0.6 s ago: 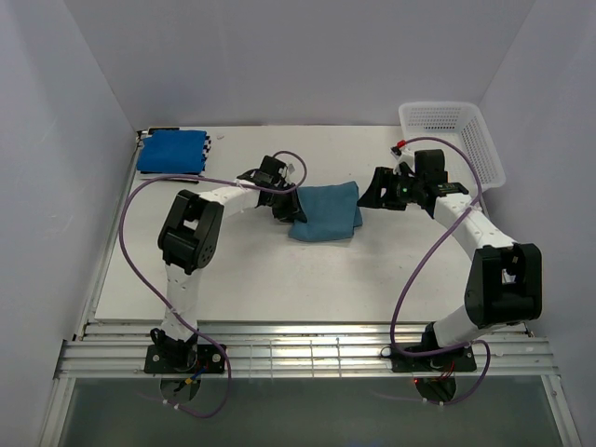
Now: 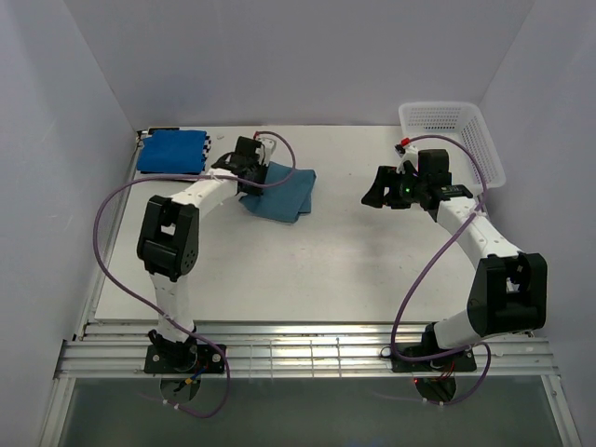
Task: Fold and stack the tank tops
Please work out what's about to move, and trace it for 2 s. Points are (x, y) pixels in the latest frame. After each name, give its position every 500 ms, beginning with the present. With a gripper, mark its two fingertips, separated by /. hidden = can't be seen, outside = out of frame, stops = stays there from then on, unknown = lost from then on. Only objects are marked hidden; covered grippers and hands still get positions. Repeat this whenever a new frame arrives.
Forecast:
folded teal tank top: (279, 193) (233, 164) (215, 142) (196, 137) (183, 148)
robot's left gripper: (256, 189)/(260, 191) (208, 151)/(212, 153) (191, 124)/(195, 126) (169, 121)/(174, 123) (135, 146)/(163, 150)

